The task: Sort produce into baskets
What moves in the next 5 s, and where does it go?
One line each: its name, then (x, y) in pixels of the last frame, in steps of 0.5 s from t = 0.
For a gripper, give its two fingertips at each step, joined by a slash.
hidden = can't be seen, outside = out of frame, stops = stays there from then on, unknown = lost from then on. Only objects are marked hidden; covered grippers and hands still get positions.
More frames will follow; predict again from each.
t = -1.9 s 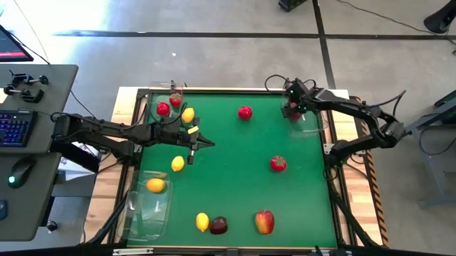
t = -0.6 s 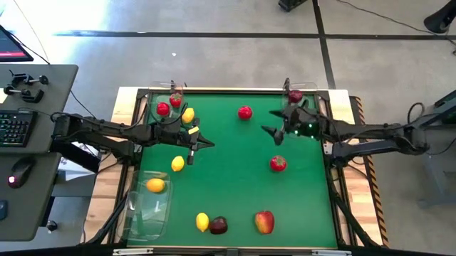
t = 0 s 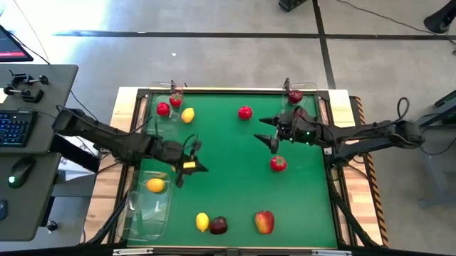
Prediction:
robot's left gripper: (208, 171)/(208, 171) (198, 194)/(198, 194) (197, 207)/(196, 209) (203, 218)/(195, 226) (207, 215)/(197, 225) (211, 217)/(200, 226) (209, 216)/(201, 224) (202, 207)/(195, 215) (166, 183)/(165, 194) (142, 189)/(142, 199) (143, 190)/(143, 200)
robot's right gripper: (254, 134)/(259, 120) (252, 127)/(254, 122) (252, 140)/(252, 137) (251, 149)/(253, 141) stops

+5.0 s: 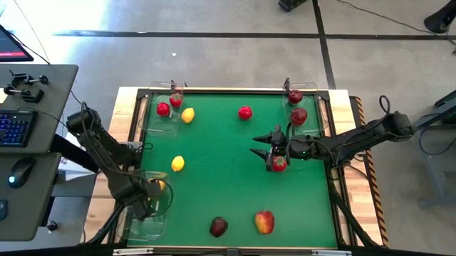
robot's left gripper: (143, 190)/(143, 200) (145, 190)/(145, 202) (146, 192)/(145, 203) (147, 193)/(146, 205) (146, 193)/(146, 205) (144, 195)/(143, 207) (143, 194)/(143, 207) (140, 195)/(139, 209) (155, 189)/(155, 200) (180, 200)/(179, 203) (204, 203)/(204, 203)
robot's right gripper: (250, 149)/(253, 140) (250, 149)/(253, 140) (250, 149)/(253, 140) (250, 149)/(253, 140) (250, 149)/(253, 140) (250, 149)/(253, 140) (250, 149)/(253, 140) (250, 149)/(253, 140) (250, 150)/(253, 141) (250, 150)/(253, 141) (252, 170)/(252, 163)

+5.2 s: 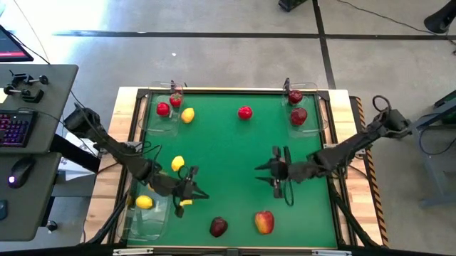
red-yellow apple: (264, 222) (264, 220) (264, 218) (264, 217) (262, 216) (260, 214) (254, 206) (243, 188) (227, 175) (216, 176) (215, 178)
robot's left gripper: (209, 198)/(209, 198) (210, 195)/(210, 195) (210, 195)/(210, 195) (210, 195)/(210, 195) (210, 195)/(210, 195) (210, 195)/(210, 195) (212, 185)/(212, 185) (208, 176)/(208, 176) (205, 177)/(205, 177) (210, 174)/(209, 181) (212, 173)/(212, 181)
robot's right gripper: (255, 177)/(255, 170) (261, 217)/(261, 199) (264, 229)/(265, 208) (268, 228)/(269, 207) (265, 227)/(268, 207) (264, 225)/(267, 207) (258, 214)/(259, 199) (244, 193)/(246, 178) (223, 178)/(225, 163) (212, 180)/(214, 165) (212, 183)/(213, 168)

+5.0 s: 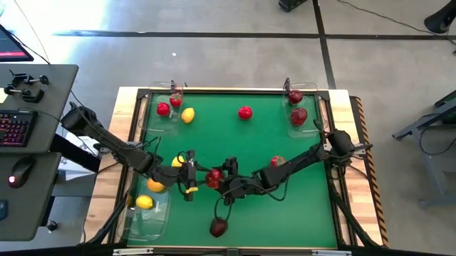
red-yellow apple: (215, 178) (213, 176) (211, 175) (209, 173) (209, 173) (209, 174) (208, 173) (209, 170) (211, 166) (215, 163) (220, 161)
robot's left gripper: (212, 173)/(212, 181) (212, 177)/(211, 179) (209, 180)/(209, 180) (198, 171)/(199, 175) (202, 172)/(202, 179) (206, 174)/(206, 177) (207, 175)/(207, 175) (207, 173)/(207, 173) (210, 167)/(210, 167) (219, 154)/(219, 154) (223, 157)/(223, 157)
robot's right gripper: (212, 183)/(213, 168) (210, 183)/(211, 167) (208, 182)/(210, 164) (207, 179)/(209, 163) (205, 180)/(208, 164) (206, 181)/(208, 164) (205, 182)/(208, 162) (207, 181)/(210, 161) (224, 186)/(226, 166) (228, 197)/(230, 177) (231, 196)/(232, 179)

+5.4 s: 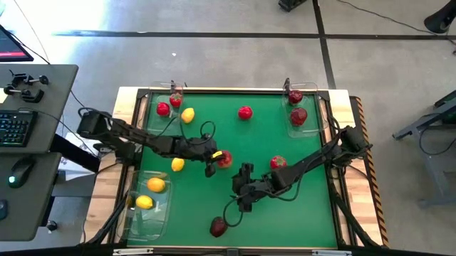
red-yellow apple: (223, 159) (225, 159) (226, 158) (227, 158) (227, 158) (228, 157) (228, 157) (229, 155) (232, 148) (247, 137) (271, 122)
robot's left gripper: (225, 157)/(225, 157) (226, 155)/(226, 157) (227, 153)/(228, 159) (226, 152)/(227, 160) (225, 156)/(226, 165) (218, 157)/(218, 167) (208, 153)/(208, 162) stops
robot's right gripper: (231, 196)/(232, 179) (231, 196)/(232, 179) (231, 196)/(232, 179) (230, 190)/(232, 174) (224, 169)/(228, 156) (224, 161)/(226, 153) (223, 157)/(227, 149) (223, 154)/(224, 153) (223, 150)/(223, 150) (253, 125)/(253, 125) (302, 96)/(302, 96)

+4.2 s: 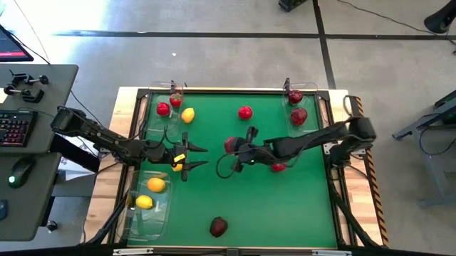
red-yellow apple: (233, 146) (256, 131) (280, 116) (304, 102) (304, 103) (304, 104) (304, 105) (306, 104) stops
robot's right gripper: (229, 144)/(229, 144) (278, 108)/(278, 108) (308, 93)/(308, 93) (308, 90)/(308, 90) (310, 94)/(310, 94) (310, 98)/(310, 98) (309, 99)/(312, 99) (305, 97)/(316, 97) (295, 95)/(306, 93) (278, 101)/(281, 98) (260, 117)/(264, 111)

